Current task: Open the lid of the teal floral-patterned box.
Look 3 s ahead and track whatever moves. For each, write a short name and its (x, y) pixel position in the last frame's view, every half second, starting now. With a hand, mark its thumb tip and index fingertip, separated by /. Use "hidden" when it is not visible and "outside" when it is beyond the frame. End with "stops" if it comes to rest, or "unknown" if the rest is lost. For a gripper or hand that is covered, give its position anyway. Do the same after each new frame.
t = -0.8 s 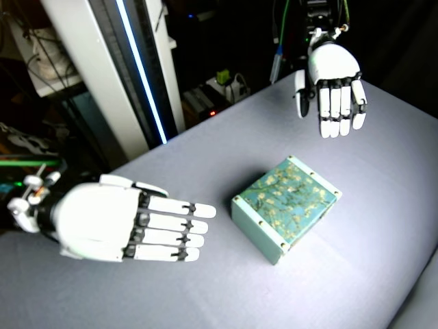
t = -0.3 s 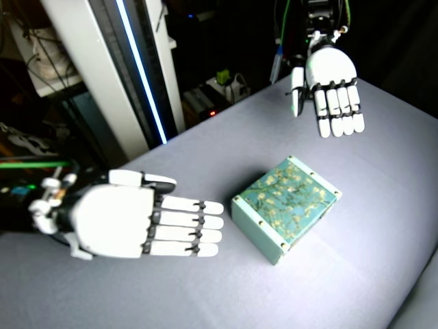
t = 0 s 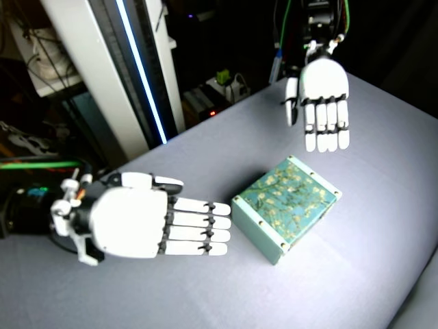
teal floral-patterned box: (285, 208) (286, 208) (286, 208) (290, 209) (297, 211) (303, 213) (309, 214)
left robot hand: (181, 186)/(229, 210) (191, 188)/(235, 213) (196, 191)/(240, 216) (201, 190)/(247, 221) (213, 192)/(261, 229) (230, 198)/(280, 239) (247, 203)/(299, 248)
right robot hand: (291, 124)/(310, 149) (285, 131)/(305, 159) (282, 135)/(303, 164) (283, 134)/(308, 163) (294, 136)/(326, 163) (311, 142)/(353, 166) (327, 147)/(381, 169)

